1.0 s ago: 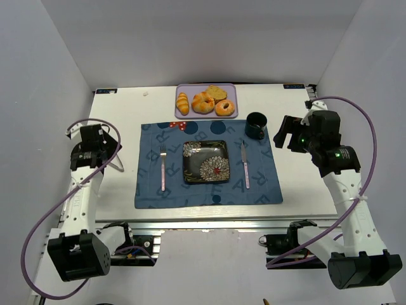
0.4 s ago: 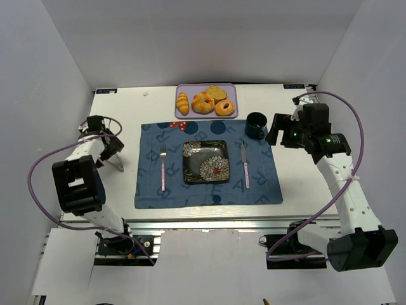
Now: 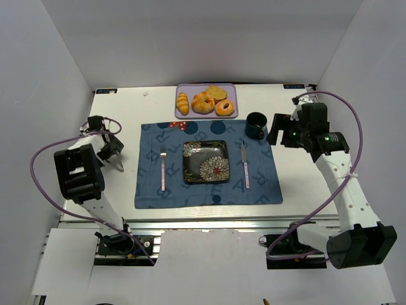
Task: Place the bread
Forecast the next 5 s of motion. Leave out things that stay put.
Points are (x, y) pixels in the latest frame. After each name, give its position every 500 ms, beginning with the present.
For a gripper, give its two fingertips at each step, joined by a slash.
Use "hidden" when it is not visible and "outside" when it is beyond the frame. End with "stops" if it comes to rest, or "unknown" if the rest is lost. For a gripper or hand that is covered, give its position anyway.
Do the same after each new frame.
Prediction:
croissant: (183, 104) (183, 104) (183, 104) (183, 103) (183, 103) (183, 103) (183, 97) (186, 102) (199, 144) (202, 162) (201, 164)
metal tongs: (112, 157) (110, 146) (128, 119) (170, 102) (176, 107) (176, 107) (175, 103) (173, 111) (180, 152) (177, 160) (161, 146)
robot's left gripper: (103, 164)/(118, 151) (105, 158)/(113, 151) (126, 115)/(134, 109) (164, 112)/(173, 108) (167, 115)/(177, 112) (169, 115)/(178, 111) (172, 115)/(177, 113) (164, 109)/(169, 107) (177, 162)/(182, 161) (175, 171)/(185, 170) (166, 151)/(175, 149)

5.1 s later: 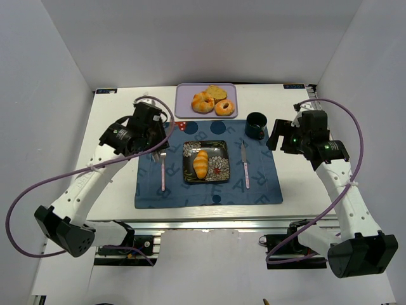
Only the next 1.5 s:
metal tongs: (156, 142) (110, 143) (108, 159) (110, 169)
robot's left gripper: (155, 145)/(166, 143) (102, 149)/(111, 143) (105, 168)/(115, 161) (98, 171)/(115, 158)
robot's right gripper: (267, 143)/(287, 146) (260, 144)/(280, 146) (260, 144)/(280, 145) (261, 135)/(281, 137)

